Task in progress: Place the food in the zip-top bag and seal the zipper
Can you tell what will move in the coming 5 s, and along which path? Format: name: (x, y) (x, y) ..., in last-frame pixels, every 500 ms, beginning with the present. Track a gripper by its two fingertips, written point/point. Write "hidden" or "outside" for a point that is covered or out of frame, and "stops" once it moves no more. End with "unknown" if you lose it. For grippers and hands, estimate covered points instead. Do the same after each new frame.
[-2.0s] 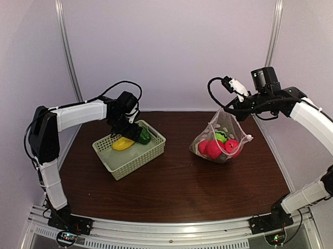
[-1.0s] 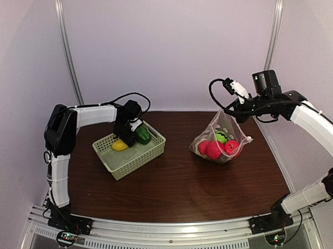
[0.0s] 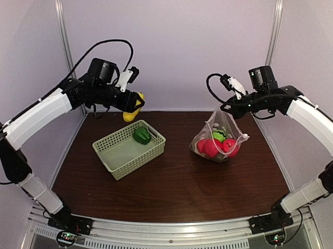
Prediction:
yellow toy mango: (133, 107) (190, 104) (208, 106) (210, 116) (217, 131) (237, 128) (226, 142) stops
clear zip-top bag with toy food: (219, 139) (211, 135) (209, 135) (207, 134) (213, 129) (228, 121) (226, 133) stops
robot's left gripper: (134, 101)/(144, 105) (191, 94)/(198, 98) (206, 98)/(214, 99) (203, 103)/(216, 103) (195, 99)/(215, 100) (135, 98)/(155, 98) (129, 123)/(146, 125) (133, 130)/(149, 131) (134, 133)/(150, 134) (137, 135)/(153, 136) (137, 138)/(151, 138)
robot's right gripper: (222, 108)/(222, 108) (216, 103)/(216, 103) (212, 102)/(212, 102) (211, 100)/(211, 100) (216, 96)/(216, 96) (231, 93)/(231, 93) (231, 107)/(231, 107) stops

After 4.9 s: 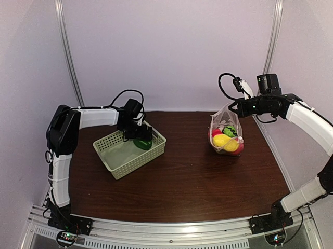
yellow toy mango: (226, 143) (226, 143) (226, 143) (226, 144) (226, 144) (226, 144) (225, 143) (223, 141) (220, 140) (217, 141) (219, 143)
green bell pepper: (143, 142) (141, 142) (142, 143) (142, 143) (144, 144) (144, 140) (157, 115) (208, 108) (216, 116) (214, 128) (214, 131)
clear zip-top bag with toy food: (226, 133) (226, 133) (226, 133) (226, 133) (226, 134) (226, 134) (226, 133) (224, 131) (221, 132) stops
robot's left gripper: (137, 138)/(152, 139) (134, 129)/(145, 129) (126, 139)/(143, 136) (130, 142)/(147, 139) (136, 143)/(152, 139) (138, 142)/(150, 140) (145, 105)/(156, 103) (201, 105)/(211, 107) (210, 108)/(221, 108) (205, 110)/(224, 111) (189, 101)/(207, 101)

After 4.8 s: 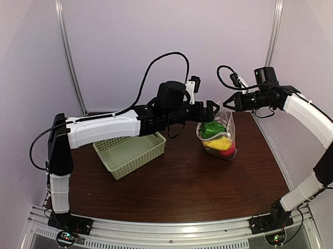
yellow toy mango: (217, 142) (223, 144) (225, 140) (222, 133) (220, 134) (221, 141) (221, 140) (221, 138) stops
green bell pepper: (213, 130) (218, 132) (224, 124) (221, 119) (221, 120) (222, 127) (221, 126) (219, 125) stops
robot's left gripper: (199, 106)/(219, 108) (196, 126)/(206, 125) (204, 133)/(204, 133) (208, 110)/(208, 110) (203, 118)/(203, 118) (203, 128)/(203, 128) (206, 118)/(206, 118) (207, 119)/(207, 119) (206, 115)/(206, 115) (206, 116)/(206, 116) (200, 118)/(207, 113)
robot's right gripper: (224, 105)/(224, 105) (223, 105)/(223, 105) (223, 107)/(224, 107) (227, 101)/(227, 101) (227, 95)/(227, 95) (234, 110)/(240, 105) (243, 143)/(246, 135) (238, 131)/(239, 128) (237, 133)/(239, 130) (238, 127)/(239, 125) (239, 124)/(239, 124)

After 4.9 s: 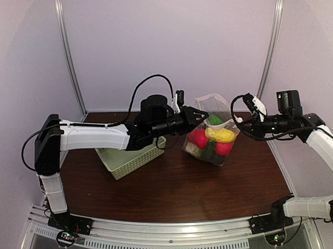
yellow toy mango: (220, 135) (219, 142) (213, 148) (205, 148) (198, 148) (198, 148) (198, 148) (197, 149) (196, 151) (183, 156) (184, 151)
green bell pepper: (215, 123) (224, 135) (226, 144) (218, 145) (209, 146) (209, 146) (209, 146) (208, 147) (208, 148) (198, 152) (201, 149)
clear zip-top bag with toy food: (211, 130) (222, 145) (225, 154) (217, 155) (209, 156) (210, 156) (210, 157) (209, 157) (208, 157) (201, 160) (203, 157)
robot's left gripper: (205, 117)/(208, 115) (166, 73)/(182, 85) (201, 105)/(206, 127) (221, 106)/(223, 123) (228, 118)/(230, 129) (230, 121)/(231, 126) (229, 122)/(230, 129) (230, 125)/(231, 128) (229, 126)/(229, 127) (208, 130)/(209, 132) (214, 123)/(214, 124)
robot's right gripper: (238, 126)/(238, 126) (241, 120)/(241, 119) (232, 134)/(232, 134) (228, 131)/(228, 130) (227, 131)/(227, 131) (228, 131)/(228, 131) (229, 130)/(229, 130) (229, 130)/(229, 130) (230, 129)/(230, 129) (235, 122)/(235, 121) (227, 125)/(227, 118)

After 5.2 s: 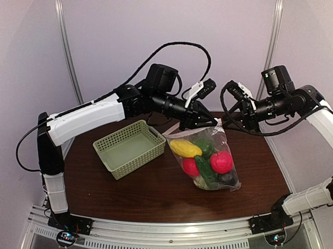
yellow toy mango: (186, 148) (184, 150) (183, 150) (178, 153) (175, 150) (175, 153) (177, 151) (181, 151) stops
green bell pepper: (203, 148) (199, 147) (198, 146) (193, 147) (191, 146) (188, 146) (190, 145) (195, 145) (196, 149) stops
clear zip-top bag with toy food: (204, 155) (201, 154) (200, 153) (195, 153) (193, 151) (190, 151) (192, 150) (197, 149) (199, 153) stops
robot's left gripper: (216, 122)/(216, 124) (218, 121)/(218, 123) (218, 120)/(218, 122) (211, 120)/(211, 121) (207, 118)/(207, 120) (212, 118)/(212, 119) (212, 118)/(213, 119) (213, 113)/(213, 114) (209, 120)/(210, 121) stops
robot's right gripper: (223, 126)/(223, 119) (219, 124)/(219, 121) (219, 123)/(219, 123) (228, 113)/(228, 113) (222, 122)/(223, 111) (212, 126)/(212, 119) (211, 122)/(211, 120) (217, 116)/(217, 116) (216, 117)/(217, 110) (213, 119)/(213, 115) (212, 118)/(212, 116)

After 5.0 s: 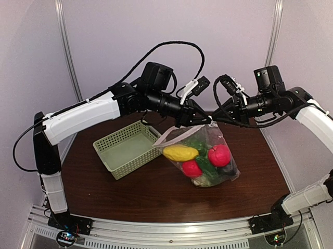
yellow toy mango: (181, 153) (181, 153) (179, 152) (176, 151) (175, 155) (173, 160) (173, 149) (171, 152) (168, 152) (168, 146) (170, 145)
green bell pepper: (196, 148) (196, 148) (194, 147) (191, 146) (189, 148) (187, 149) (189, 146) (184, 144) (183, 144) (186, 145) (188, 145)
clear zip-top bag with toy food: (199, 153) (199, 153) (197, 152) (195, 152) (192, 153) (190, 156) (192, 153) (187, 150) (186, 149) (189, 148) (191, 149)
robot's left gripper: (210, 121)/(211, 122) (210, 121)/(210, 122) (200, 126)/(201, 127) (206, 119)/(206, 120) (207, 118)/(207, 119) (205, 116)/(206, 117) (193, 128)/(194, 129) (202, 115)/(203, 116) (201, 112)/(206, 121) (181, 117)/(188, 134) (184, 124)/(188, 136)
robot's right gripper: (212, 118)/(212, 116) (213, 117)/(213, 116) (221, 108)/(221, 107) (213, 122)/(213, 112) (207, 123)/(207, 121) (212, 115)/(212, 114) (212, 115)/(212, 108) (207, 122)/(207, 112) (200, 122)/(200, 122) (204, 122)/(204, 122) (208, 125)/(208, 124)

